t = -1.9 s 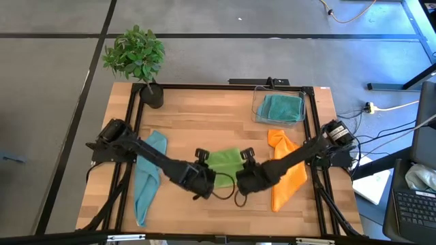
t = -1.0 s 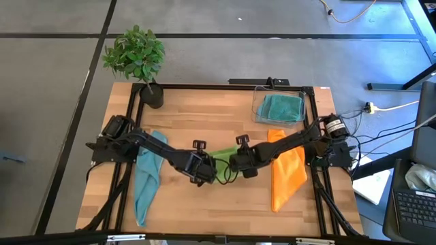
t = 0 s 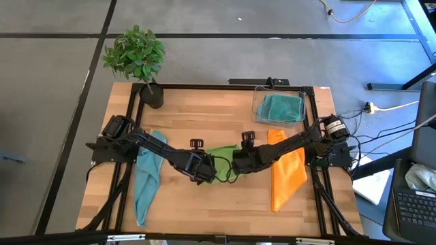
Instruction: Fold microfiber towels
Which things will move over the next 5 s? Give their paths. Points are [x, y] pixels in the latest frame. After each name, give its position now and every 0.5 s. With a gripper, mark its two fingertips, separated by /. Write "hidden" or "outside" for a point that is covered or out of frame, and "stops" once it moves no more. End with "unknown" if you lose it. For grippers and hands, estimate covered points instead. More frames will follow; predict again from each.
green microfiber towel: [223, 163] [224, 163] [224, 162] [220, 161] [218, 161] [217, 161] [215, 163] [225, 145] [244, 109] [258, 93] [269, 85]
robot's left gripper: [203, 155]/[203, 159] [216, 163]/[216, 167] [213, 165]/[213, 168] [211, 163]/[211, 167] [210, 164]/[210, 168] [208, 174]/[207, 179] [207, 173]/[206, 177] [201, 171]/[201, 175] [200, 171]/[200, 176] [200, 171]/[200, 175] [220, 156]/[220, 160]
robot's right gripper: [243, 148]/[243, 143] [239, 162]/[238, 158] [237, 150]/[237, 148] [236, 148]/[236, 146] [233, 179]/[231, 172] [235, 176]/[234, 165] [234, 172]/[233, 171] [242, 142]/[242, 141] [255, 96]/[255, 96] [274, 79]/[274, 79] [279, 74]/[279, 74]

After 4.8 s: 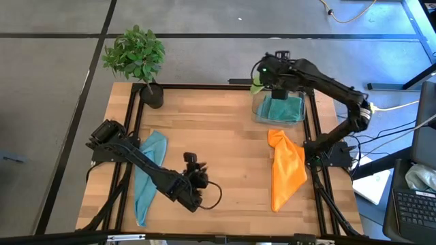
green microfiber towel: [266, 84] [273, 86] [276, 91] [274, 97] [274, 101] [273, 103] stops
robot's left gripper: [206, 164]/[206, 168] [230, 144]/[231, 148] [230, 144]/[230, 148] [229, 148]/[229, 152] [228, 147]/[228, 151] [227, 148]/[227, 152] [226, 148]/[226, 153] [249, 138]/[249, 143] [255, 112]/[256, 120] [269, 98]/[270, 106] [268, 93]/[271, 101]
robot's right gripper: [277, 72]/[278, 72] [287, 79]/[287, 79] [281, 79]/[281, 79] [283, 92]/[283, 92] [276, 87]/[276, 86] [289, 85]/[289, 84] [283, 105]/[283, 105] [285, 102]/[285, 101] [274, 98]/[274, 98] [276, 96]/[276, 95] [274, 92]/[275, 91]

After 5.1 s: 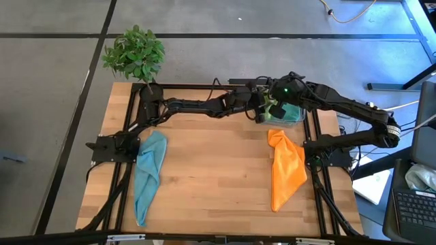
green microfiber towel: [271, 105] [272, 107] [271, 105] [269, 99] [269, 96] [272, 102] [274, 109] stops
robot's left gripper: [270, 95]/[272, 103] [271, 96]/[273, 104] [271, 102]/[273, 110] [267, 102]/[270, 110] [261, 99]/[264, 106] [261, 99]/[264, 106] [260, 96]/[264, 103] [262, 96]/[265, 103] [265, 101]/[266, 108] [262, 104]/[262, 105] [261, 104]/[261, 104]
robot's right gripper: [274, 92]/[275, 91] [274, 92]/[274, 91] [277, 89]/[277, 89] [275, 88]/[275, 88] [277, 92]/[277, 91] [282, 95]/[283, 95] [280, 105]/[280, 104] [282, 107]/[282, 106] [283, 105]/[283, 104] [288, 109]/[288, 108] [287, 106]/[287, 106]

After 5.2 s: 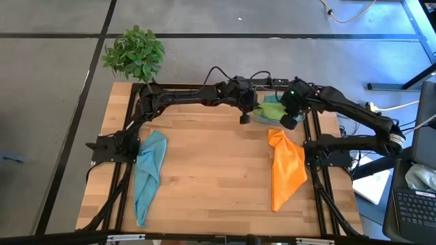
green microfiber towel: [275, 111] [275, 105] [277, 103] [278, 102] [278, 105] [279, 110] stops
robot's left gripper: [260, 106]/[260, 107] [257, 91]/[257, 92] [255, 91]/[255, 93] [253, 93]/[253, 95] [239, 86]/[239, 88] [232, 89]/[232, 89] [230, 90]/[230, 91] [228, 98]/[228, 98] [223, 102]/[223, 102] [225, 102]/[225, 102] [209, 100]/[209, 100]
robot's right gripper: [287, 110]/[287, 110] [293, 103]/[294, 103] [293, 100]/[294, 99] [291, 98]/[296, 93] [278, 94]/[281, 91] [275, 109]/[275, 108] [269, 100]/[269, 100] [266, 114]/[267, 113] [277, 108]/[277, 108] [287, 116]/[287, 116] [269, 102]/[270, 101]

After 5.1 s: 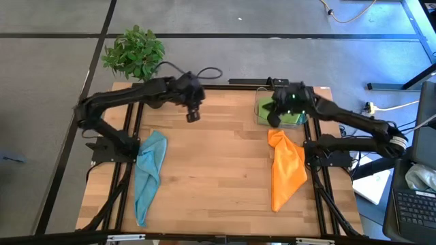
light blue microfiber towel: [149, 174] [149, 174] [149, 174] [149, 174] [149, 174] [151, 175] [155, 177] [166, 180] [183, 184] [194, 187] [198, 188]
robot's left gripper: [202, 103]/[202, 103] [172, 121]/[172, 122] [153, 149]/[154, 153] [146, 154]/[148, 158] [147, 154]/[150, 158] [147, 157]/[149, 159] [160, 157]/[160, 158] [196, 166]/[196, 166] [218, 176]/[218, 176] [223, 173]/[223, 173] [223, 182]/[223, 182]
robot's right gripper: [262, 107]/[262, 107] [248, 136]/[248, 135] [244, 145]/[244, 144] [243, 145]/[243, 145] [244, 146]/[244, 145] [244, 146]/[244, 145] [244, 146]/[244, 145] [244, 146]/[244, 145] [244, 146]/[244, 146] [244, 147]/[244, 147] [238, 159]/[236, 151]

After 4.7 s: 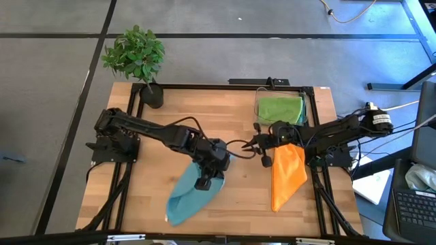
light blue microfiber towel: [198, 187] [198, 189] [201, 187] [202, 187] [202, 188] [203, 187] [206, 186] [216, 176] [223, 170] stops
robot's left gripper: [224, 177]/[224, 177] [223, 186]/[223, 186] [228, 174]/[228, 174] [229, 162]/[229, 162] [226, 173]/[226, 173] [230, 175]/[230, 175] [232, 173]/[232, 174] [231, 169]/[230, 174] [209, 167]/[208, 172] [203, 157]/[203, 161] [212, 154]/[212, 158]
robot's right gripper: [242, 150]/[241, 148] [237, 164]/[234, 155] [235, 173]/[232, 164] [223, 166]/[223, 156] [230, 158]/[231, 149] [236, 149]/[236, 141] [238, 147]/[238, 145] [246, 134]/[246, 133] [247, 126]/[247, 124] [241, 139]/[241, 135] [241, 172]/[240, 168]

